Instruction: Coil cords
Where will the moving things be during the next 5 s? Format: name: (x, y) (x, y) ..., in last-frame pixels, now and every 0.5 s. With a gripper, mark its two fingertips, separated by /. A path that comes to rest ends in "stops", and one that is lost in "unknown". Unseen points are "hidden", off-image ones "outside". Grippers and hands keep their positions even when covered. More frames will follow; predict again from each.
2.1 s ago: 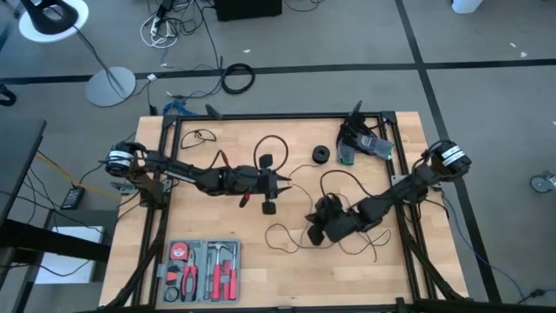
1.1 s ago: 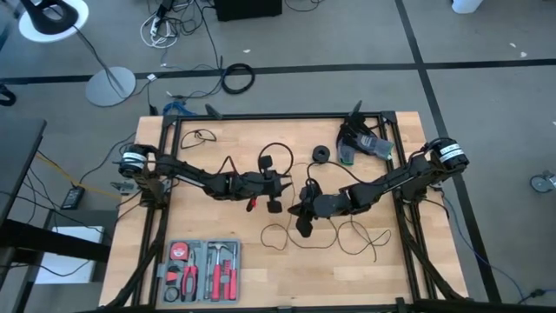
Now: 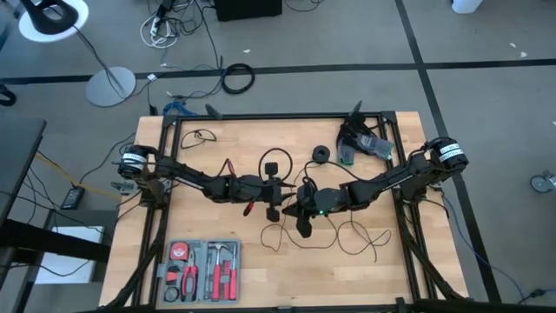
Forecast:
robot's left gripper: (296, 185)/(296, 192) (296, 172)/(298, 178) (293, 165)/(295, 171) (292, 173)/(293, 179) (289, 169)/(290, 174) (301, 151)/(302, 157) (319, 148)/(319, 154) (320, 150)/(320, 156) (290, 163)/(290, 168) (276, 173)/(277, 178) (269, 169)/(270, 174)
robot's right gripper: (283, 211)/(283, 211) (287, 222)/(287, 222) (301, 232)/(301, 232) (303, 224)/(305, 222) (317, 225)/(324, 217) (335, 215)/(344, 207) (326, 210)/(335, 203) (324, 210)/(333, 203) (324, 211)/(332, 204) (324, 215)/(333, 208) (308, 205)/(315, 198)

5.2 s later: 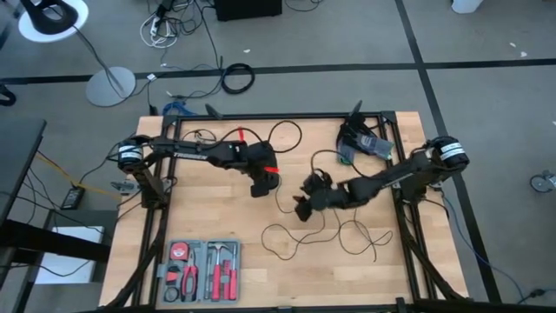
robot's left gripper: (270, 171)/(270, 177) (271, 174)/(271, 179) (270, 169)/(271, 174) (279, 163)/(280, 168) (281, 161)/(282, 167) (262, 146)/(267, 166) (264, 149)/(269, 167) (269, 156)/(272, 175) stops
robot's right gripper: (295, 198)/(302, 190) (285, 184)/(292, 176) (277, 191)/(282, 182) (278, 190)/(283, 181) (284, 196)/(289, 187) (285, 196)/(290, 187) (285, 196)/(290, 187) (282, 195)/(287, 187) (280, 193)/(286, 185) (275, 199)/(280, 191) (279, 195)/(280, 193)

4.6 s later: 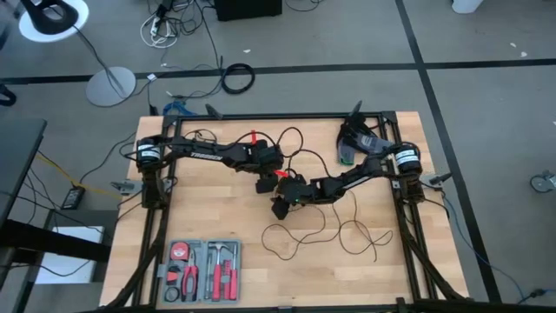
robot's right gripper: (272, 200)/(278, 192) (281, 196)/(281, 196) (309, 204)/(309, 204) (350, 213)/(350, 213) (385, 212)/(385, 212) (337, 194)/(339, 193) (298, 179)/(303, 172) (281, 179)/(285, 170) (287, 178)/(288, 177) (320, 208)/(320, 208) (350, 222)/(350, 222)

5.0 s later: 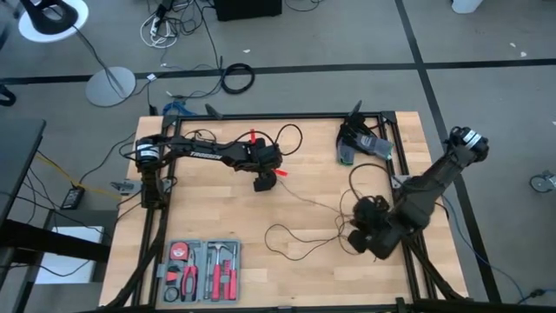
robot's right gripper: (350, 222)/(350, 222) (356, 213)/(358, 211) (332, 197)/(340, 188) (296, 180)/(301, 169) (295, 175)/(299, 166) (306, 194)/(306, 193) (330, 221)/(330, 221) (357, 217)/(357, 217) (362, 209)/(363, 209) (327, 200)/(335, 192) (300, 181)/(309, 170)

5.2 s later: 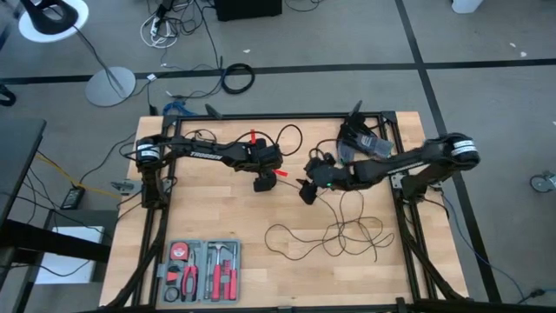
robot's left gripper: (266, 156)/(269, 175) (266, 156)/(269, 175) (266, 157)/(269, 175) (265, 156)/(268, 175) (265, 157)/(268, 175) (266, 153)/(269, 172) (266, 153)/(268, 173) (240, 154)/(244, 174) (232, 162)/(233, 181) (227, 168)/(230, 188) (217, 171)/(217, 192)
robot's right gripper: (297, 180)/(304, 170) (288, 189)/(293, 181) (299, 189)/(299, 189) (318, 202)/(318, 201) (302, 199)/(304, 195) (302, 198)/(305, 192) (300, 197)/(302, 191) (306, 192)/(308, 186) (325, 184)/(327, 179) (330, 183)/(332, 178) (330, 188)/(331, 183)

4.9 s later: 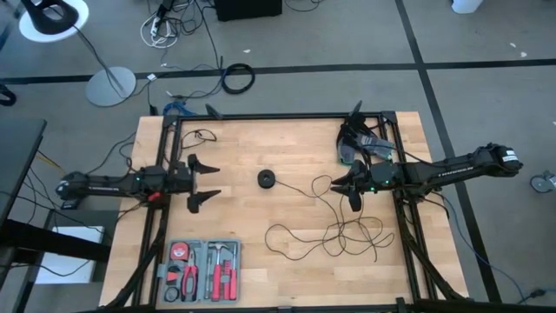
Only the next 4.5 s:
robot's left gripper: (220, 171)/(221, 191) (219, 180)/(215, 202) stops
robot's right gripper: (330, 188)/(331, 183) (330, 188)/(331, 183) (332, 187)/(332, 182) (341, 191)/(340, 186) (346, 187)/(345, 180) (345, 186)/(344, 180) (345, 186)/(344, 179) (345, 187)/(344, 180) (340, 193)/(340, 186) (339, 195)/(339, 188)

